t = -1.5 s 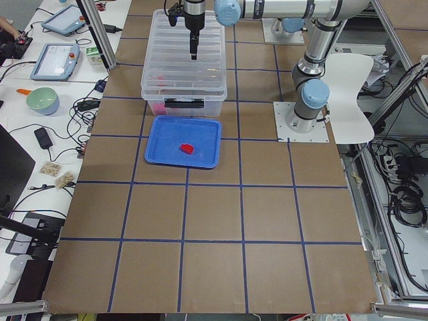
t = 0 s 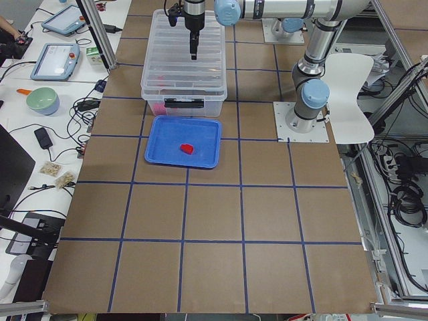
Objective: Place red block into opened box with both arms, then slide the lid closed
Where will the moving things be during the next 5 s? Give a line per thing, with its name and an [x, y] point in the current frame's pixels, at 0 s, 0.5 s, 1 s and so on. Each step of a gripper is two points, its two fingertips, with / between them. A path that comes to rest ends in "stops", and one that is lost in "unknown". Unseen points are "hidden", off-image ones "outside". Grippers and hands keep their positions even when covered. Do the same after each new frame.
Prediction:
clear plastic box lid: [186, 50] [186, 48] [186, 44] [186, 38] [187, 34] [187, 32] [187, 29] [187, 27] stops
robot's left gripper: [194, 60]/[196, 47] [194, 60]/[196, 47] [194, 60]/[196, 47] [194, 60]/[196, 47] [194, 60]/[196, 47] [194, 60]/[196, 47] [194, 60]/[196, 47] [195, 60]/[196, 47] [195, 59]/[197, 46] [193, 72]/[196, 58] [188, 111]/[195, 95]
robot's right gripper: [195, 15]/[196, 6] [194, 15]/[195, 6] [193, 9]/[195, 1] [193, 6]/outside [193, 3]/outside [194, 0]/outside outside outside outside outside outside

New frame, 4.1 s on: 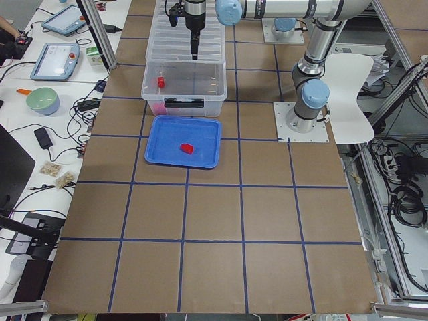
red block: [187, 148] [187, 148] [187, 148] [187, 148] [187, 148] [186, 147] [185, 145] [185, 123] [186, 100] [186, 76] [190, 80]
robot's left gripper: [195, 60]/[197, 47] [191, 82]/[195, 68] [185, 120]/[193, 105] [183, 145]/[192, 130] [186, 155]/[194, 141] [187, 156]/[194, 143] [187, 151]/[190, 146] [184, 141]/[188, 136] [184, 105]/[186, 100] [190, 80]/[191, 75] [197, 85]/[198, 80]

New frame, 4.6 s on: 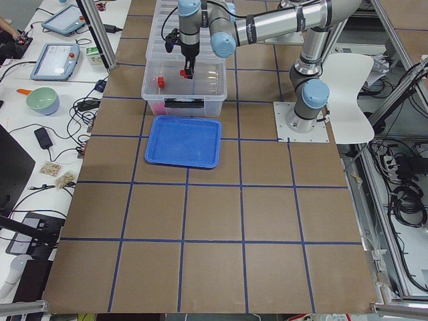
red block: [186, 74] [190, 81] [194, 89] [197, 94] hidden hidden hidden hidden hidden hidden hidden
robot's left gripper: [191, 79]/[192, 74] [198, 86]/[199, 81] [201, 94]/[202, 89] [202, 98]/[203, 94] [202, 101]/[202, 96] [197, 98]/[199, 85] [196, 82]/[198, 69] [197, 62]/[200, 49] [198, 56]/[201, 43] stops

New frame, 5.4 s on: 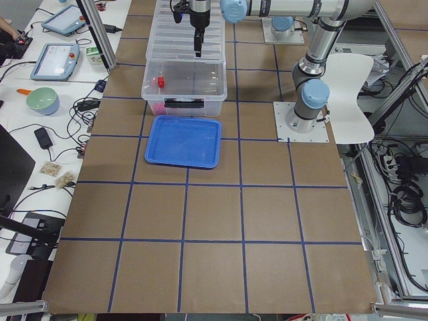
clear plastic box lid: [187, 25] [187, 30] [187, 34] [187, 39] [186, 43] [186, 47] stops
robot's right gripper: outside outside outside [197, 3]/outside [197, 7]/outside [197, 10]/[196, 1] [197, 11]/[196, 2] [197, 11]/[195, 2] [195, 0]/outside outside outside

